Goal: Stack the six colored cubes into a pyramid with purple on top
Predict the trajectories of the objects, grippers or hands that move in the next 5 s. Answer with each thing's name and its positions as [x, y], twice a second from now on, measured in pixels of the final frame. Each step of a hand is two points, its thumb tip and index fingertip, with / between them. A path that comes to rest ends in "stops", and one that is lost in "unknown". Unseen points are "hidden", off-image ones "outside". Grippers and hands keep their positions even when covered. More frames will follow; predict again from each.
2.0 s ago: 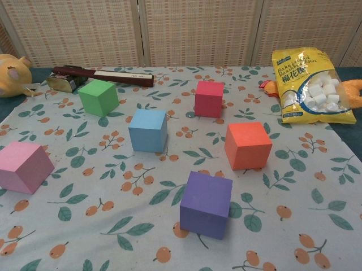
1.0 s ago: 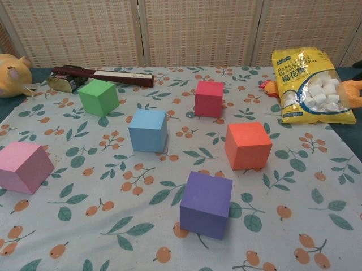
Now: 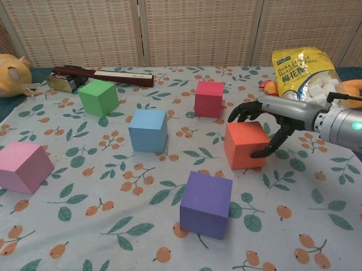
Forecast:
orange cube: [247, 145] [226, 125] [198, 124] [182, 130] [174, 128] stops
right robot hand: [251, 156]/[228, 121] [227, 134]/[214, 103] [198, 133]/[187, 104] [181, 138]/[171, 110] [174, 136]/[165, 108] [174, 138]/[165, 110] [174, 140]/[163, 108] [173, 138]/[161, 95] [175, 140]/[161, 96] [177, 136]/[163, 90] [274, 86]/[254, 27]

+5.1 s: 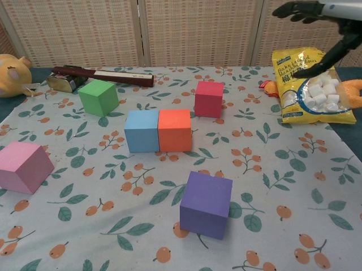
pink cube: [22, 167] [24, 166] [27, 164] [49, 125] [84, 123] [104, 125] [106, 128] [108, 130] stops
left robot hand: outside [3, 159]/[28, 123] [9, 169]/[38, 139] [34, 132]/[58, 102] [76, 128]/[93, 103] [97, 130]/[111, 106] [101, 133]/[114, 108] [104, 134]/[116, 109] [105, 135]/[118, 111] [106, 136]/[118, 111] [105, 137]/[120, 109]

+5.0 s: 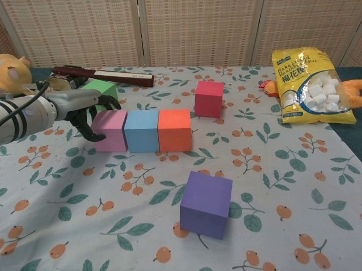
left robot hand: [105, 137]/[120, 109] [105, 139]/[121, 104] [104, 140]/[121, 105] [96, 135]/[114, 99] [84, 125]/[103, 88] [93, 130]/[115, 94] [95, 131]/[117, 94] [91, 125]/[112, 88] [76, 98]/[97, 63] [76, 95]/[101, 67] [87, 102]/[111, 79]

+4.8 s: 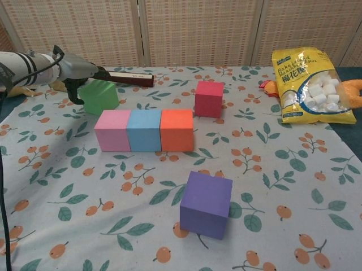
green cube: [99, 98] [98, 97] [109, 83] [117, 67] [118, 88] [130, 99] [128, 105] stops
left robot hand: [84, 103]/[110, 78] [92, 100]/[111, 81] [100, 86]/[119, 64] [102, 71]/[130, 42] [105, 92]/[135, 67] [118, 103]/[145, 78] [118, 111]/[151, 81] [117, 114]/[155, 81] [115, 103]/[157, 72] [105, 110]/[148, 82] [108, 109]/[149, 76]

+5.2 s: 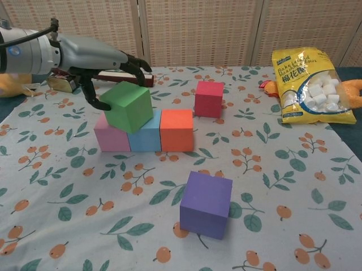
green cube: [127, 107] [129, 93] [123, 91] [123, 96] [121, 101] [119, 103] [120, 104] [120, 106] stops
left robot hand: [110, 108]/[151, 71] [113, 94]/[144, 62] [110, 93]/[134, 68] [112, 98]/[131, 73] [113, 103]/[130, 78] [111, 106]/[128, 81] [112, 107]/[129, 81] [113, 108]/[130, 84] [112, 110]/[130, 84] [112, 112]/[130, 84] [112, 113]/[132, 83]

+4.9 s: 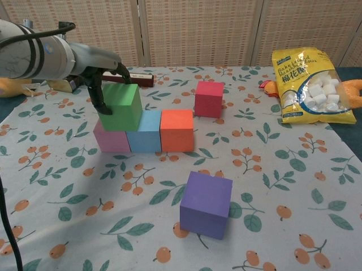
red cube: [209, 99] [209, 99] [209, 99] [209, 99] [209, 99] [209, 99] [209, 99] [209, 99] [208, 98] [202, 89] [185, 81]
right robot hand: outside outside outside outside outside [311, 95]/[284, 42] [249, 101]/[233, 60] [219, 104]/[210, 67] [209, 105]/[201, 74] [200, 95]/[189, 67] [185, 86]/[169, 57]
left robot hand: [112, 113]/[131, 84] [113, 116]/[135, 81] [117, 102]/[140, 64] [65, 51]/[76, 30] [0, 65]/[8, 42] outside outside outside outside outside outside

